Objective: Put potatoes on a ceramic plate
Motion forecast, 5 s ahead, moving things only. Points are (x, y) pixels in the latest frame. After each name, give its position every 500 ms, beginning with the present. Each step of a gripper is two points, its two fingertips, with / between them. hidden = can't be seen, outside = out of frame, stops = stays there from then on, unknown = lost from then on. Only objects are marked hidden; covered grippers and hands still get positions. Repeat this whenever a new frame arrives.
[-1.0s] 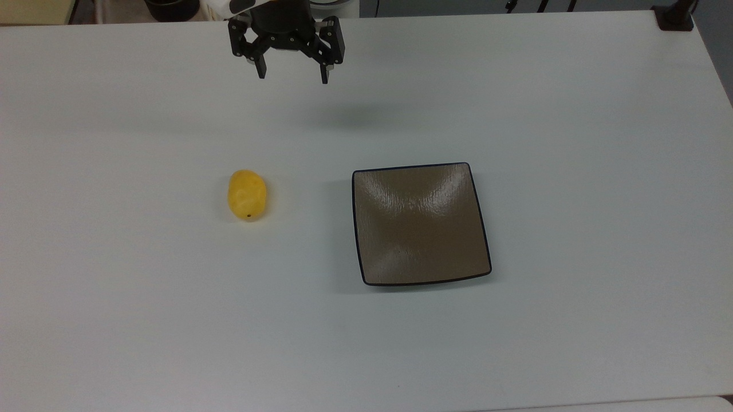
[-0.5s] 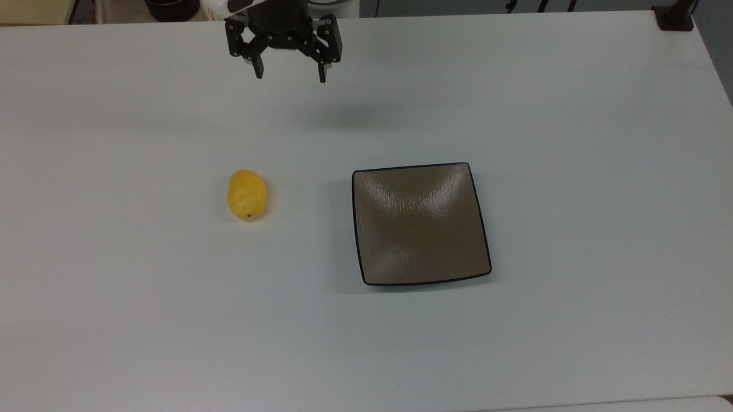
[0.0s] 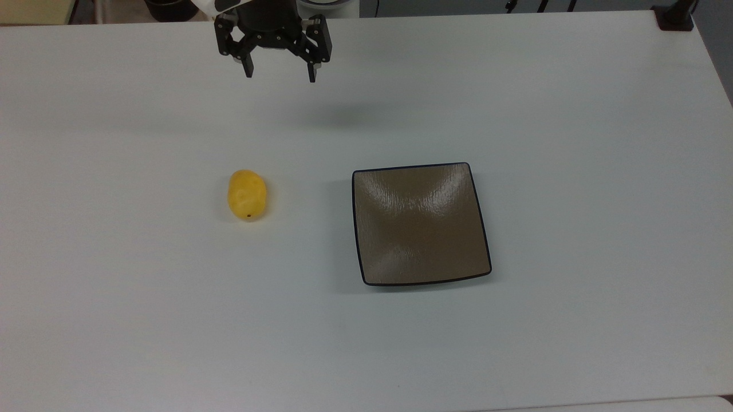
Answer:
yellow potato: (247, 195) (247, 195) (247, 195) (247, 195) (247, 195) (241, 195) (242, 196) (246, 196) (240, 199) (257, 204) (324, 205)
gripper: (253, 74)/(310, 78) (213, 78)/(270, 86) (183, 132)/(239, 141) (192, 177)/(245, 183) (201, 187)/(253, 192) (209, 191)/(260, 195) (225, 196)/(274, 198) (231, 200)/(266, 201) (222, 203)/(258, 206) (229, 207)/(266, 213) (307, 209)/(341, 217)

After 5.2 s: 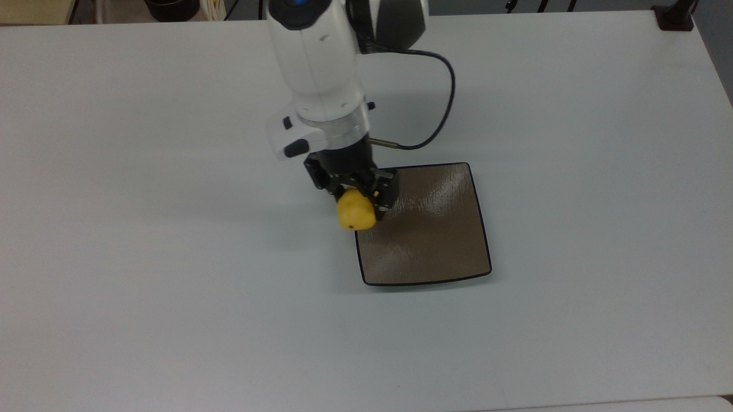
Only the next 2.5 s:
yellow potato: (357, 206) (411, 227) (404, 227) (413, 221) (438, 219) (435, 217)
gripper: (344, 207)/(378, 216) (376, 204)/(417, 214) (373, 191)/(423, 203) (369, 149)/(424, 153) (353, 95)/(408, 90) (344, 71)/(398, 66)

